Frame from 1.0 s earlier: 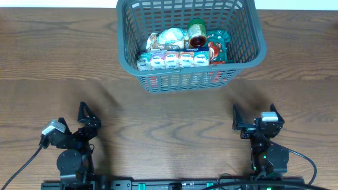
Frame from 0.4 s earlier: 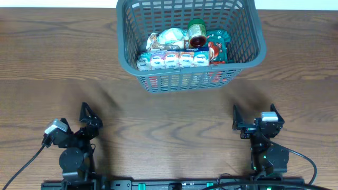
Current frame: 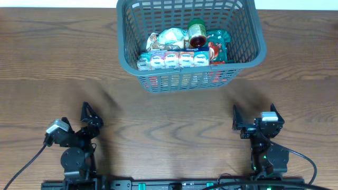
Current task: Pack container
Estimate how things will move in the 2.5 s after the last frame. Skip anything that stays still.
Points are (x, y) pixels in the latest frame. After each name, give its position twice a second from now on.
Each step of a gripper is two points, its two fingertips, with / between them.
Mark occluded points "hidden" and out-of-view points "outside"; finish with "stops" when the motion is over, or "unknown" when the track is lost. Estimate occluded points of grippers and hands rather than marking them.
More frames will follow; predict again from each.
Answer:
left gripper: (64, 117)/(85, 102) (66, 114)/(91, 103) (68, 109)/(100, 105) stops

